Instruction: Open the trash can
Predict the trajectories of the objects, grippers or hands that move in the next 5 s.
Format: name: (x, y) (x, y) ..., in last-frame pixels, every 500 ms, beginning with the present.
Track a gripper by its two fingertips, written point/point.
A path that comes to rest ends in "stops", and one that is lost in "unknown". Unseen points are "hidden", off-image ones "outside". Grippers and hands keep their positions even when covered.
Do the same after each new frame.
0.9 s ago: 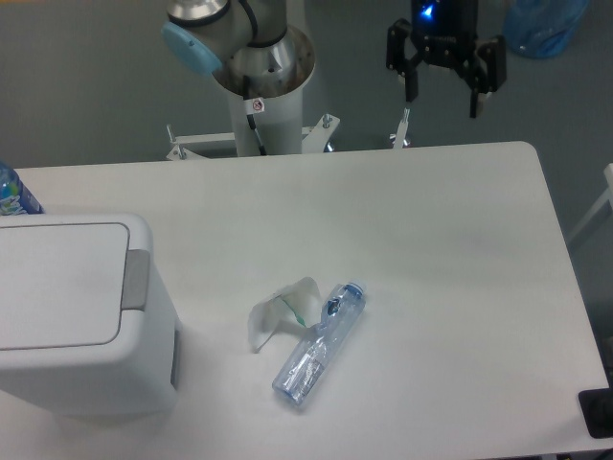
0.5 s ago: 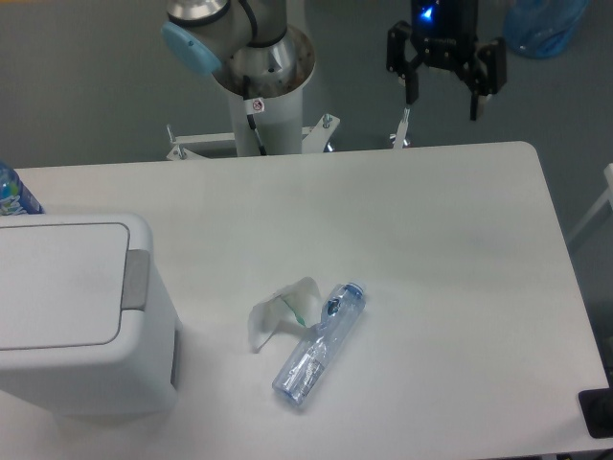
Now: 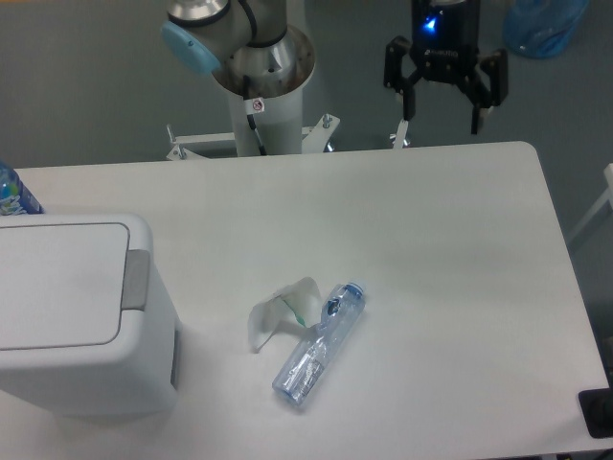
gripper: (478, 129)/(416, 117) (451, 149)/(381, 145) (403, 182)/(329, 182) (309, 252)/(235, 243) (256, 285)/(181, 272) (232, 291)/(157, 278) (219, 291)/(146, 278) stops

